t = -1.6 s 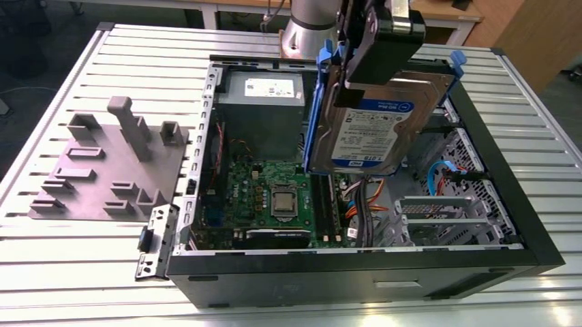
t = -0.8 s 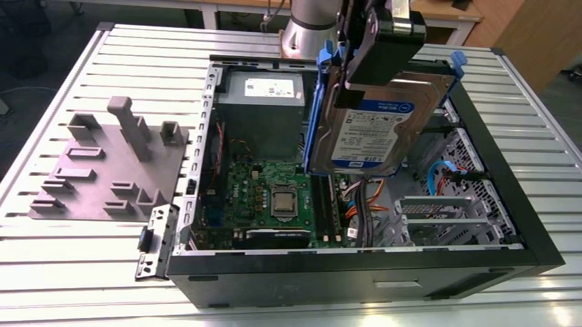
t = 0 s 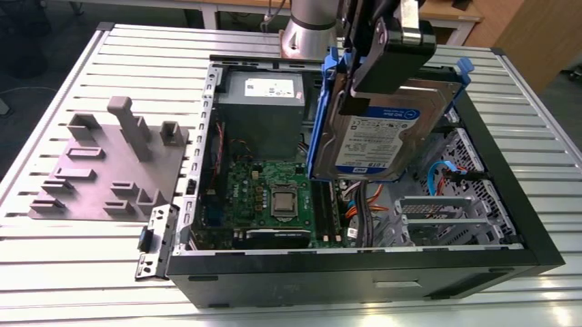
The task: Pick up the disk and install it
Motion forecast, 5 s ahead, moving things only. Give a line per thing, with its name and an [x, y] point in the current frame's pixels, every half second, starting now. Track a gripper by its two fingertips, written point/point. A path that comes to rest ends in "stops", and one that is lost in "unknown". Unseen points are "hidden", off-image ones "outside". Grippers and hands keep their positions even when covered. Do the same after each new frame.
hard disk in blue caddy: [380, 124] [381, 124] [383, 124] [385, 125] [389, 126] [395, 133] [402, 137] [410, 138] [416, 140] [421, 144] [429, 147]
gripper: [349, 90]/[352, 110] [351, 90]/[354, 110] [351, 90]/[354, 110] [353, 90]/[357, 110] [358, 92]/[362, 112] [362, 98]/[366, 119] [372, 103]/[376, 124] [384, 105]/[390, 127] [386, 107]/[392, 129] [389, 112]/[395, 134] [399, 116]/[406, 138]

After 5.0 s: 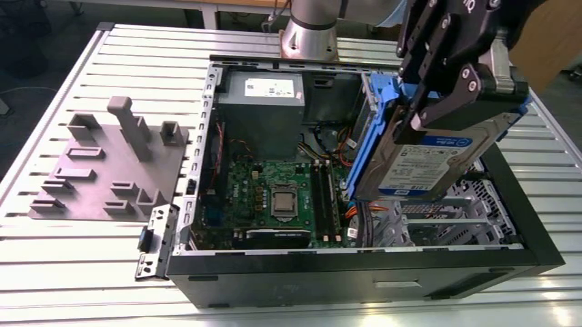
hard disk in blue caddy: [429, 147] [438, 150] [445, 152] [450, 153] [454, 154] [458, 155] [462, 156] [469, 160] [474, 161] [482, 162] [488, 163]
gripper: [399, 116]/[406, 138] [408, 119]/[415, 141] [416, 121]/[423, 143] [417, 121]/[425, 143] [419, 122]/[426, 144] [427, 124]/[435, 146] [436, 127]/[444, 149] [443, 130]/[452, 153] [448, 132]/[458, 154] [458, 134]/[468, 156] [465, 136]/[475, 158]

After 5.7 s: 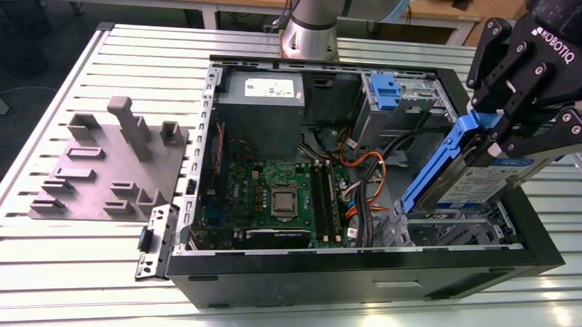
hard disk in blue caddy: [489, 165] [489, 166] [489, 168] [489, 168] [487, 169] [486, 170] [485, 170] [483, 173] [479, 176] [476, 179] [472, 182]
gripper: [466, 139]/[477, 161] [466, 141]/[477, 163] [464, 142]/[475, 163] [463, 143]/[473, 165] [461, 145]/[471, 166] [460, 146]/[470, 167] [460, 146]/[470, 167] [458, 148]/[468, 169] [454, 154]/[464, 174] [450, 159]/[459, 179] [446, 163]/[455, 184]

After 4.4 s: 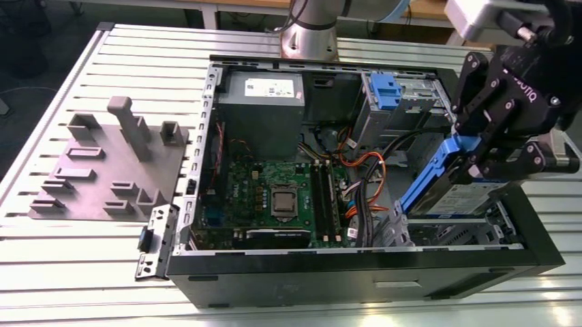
hard disk in blue caddy: [476, 178] [473, 181] [470, 185] [467, 187] [465, 189] [459, 194] [447, 205] [434, 216] [429, 221] stops
gripper: [451, 158]/[460, 178] [447, 163]/[455, 183] [443, 166]/[452, 187] [441, 170]/[449, 190] [438, 173]/[446, 193] [436, 175]/[444, 195] [435, 177]/[443, 197] [434, 175]/[444, 200] [433, 173]/[444, 203] [430, 180]/[439, 204] [430, 190]/[433, 201]

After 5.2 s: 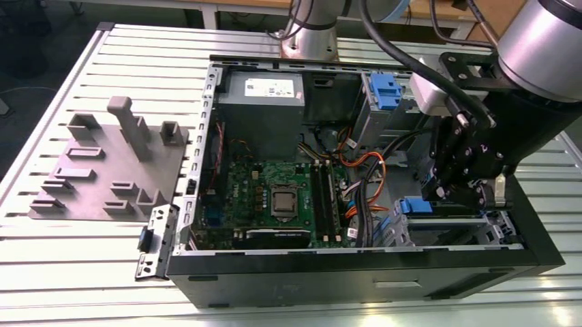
gripper: [431, 195]/[432, 197] [432, 196]/[432, 196] [432, 196]/[432, 196] [432, 196]/[432, 196] [435, 196]/[435, 196] [442, 196]/[442, 196] [444, 196]/[444, 196] [444, 196]/[444, 196] [444, 196]/[444, 196] [449, 196]/[450, 196] [460, 196]/[460, 196]

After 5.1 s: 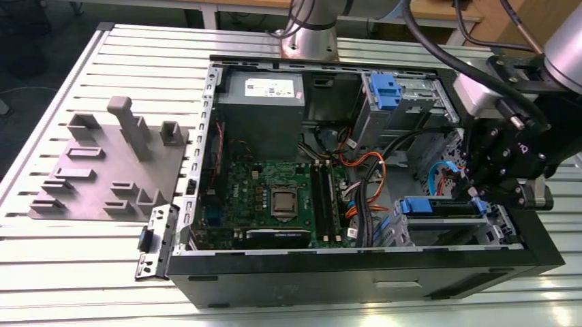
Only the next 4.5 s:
gripper: [463, 196]/[463, 196] [469, 196]/[469, 196] [469, 196]/[469, 196] [469, 195]/[469, 196] [471, 193]/[471, 194] [472, 193]/[472, 193] [473, 193]/[473, 193] [475, 191]/[475, 192] [477, 188]/[477, 189] [478, 184]/[478, 184]

